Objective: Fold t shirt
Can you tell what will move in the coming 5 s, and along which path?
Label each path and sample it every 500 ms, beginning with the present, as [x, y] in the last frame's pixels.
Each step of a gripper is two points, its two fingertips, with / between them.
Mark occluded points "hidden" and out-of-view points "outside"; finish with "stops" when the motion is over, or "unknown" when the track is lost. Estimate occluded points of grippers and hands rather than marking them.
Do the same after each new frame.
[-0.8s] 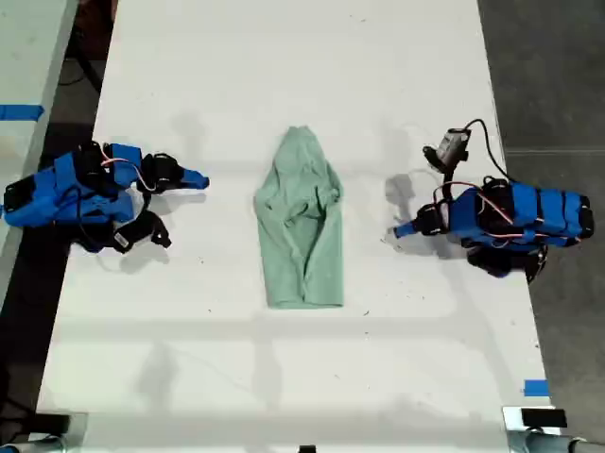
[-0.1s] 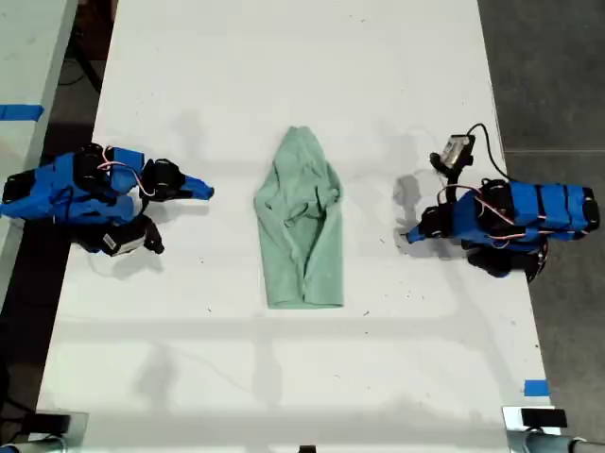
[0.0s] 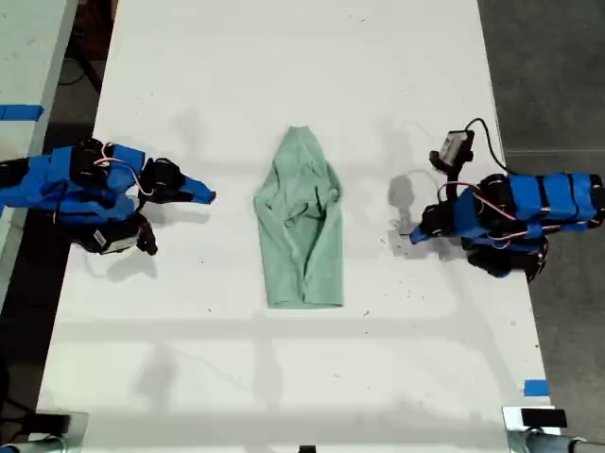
green t-shirt: [300, 222] [300, 222] [301, 222] [302, 223] [302, 223] [299, 226] [296, 211] [297, 191] [295, 166] [294, 161] [294, 161]
robot's left gripper: [213, 200]/[213, 200] [264, 273]/[250, 268] [277, 284]/[263, 280] [281, 285]/[280, 285] [281, 287]/[281, 287] [282, 291]/[282, 291] [294, 281]/[294, 280] [284, 187]/[284, 187] [262, 142]/[259, 143] [246, 141]/[230, 143] [211, 132]/[195, 136]
robot's right gripper: [417, 241]/[417, 241] [359, 278]/[329, 286] [350, 284]/[321, 293] [356, 288]/[330, 296] [349, 287]/[326, 294] [345, 286]/[343, 287] [313, 253]/[311, 254] [315, 176]/[313, 176] [319, 125]/[317, 125] [351, 137]/[324, 138] [390, 143]/[356, 141]

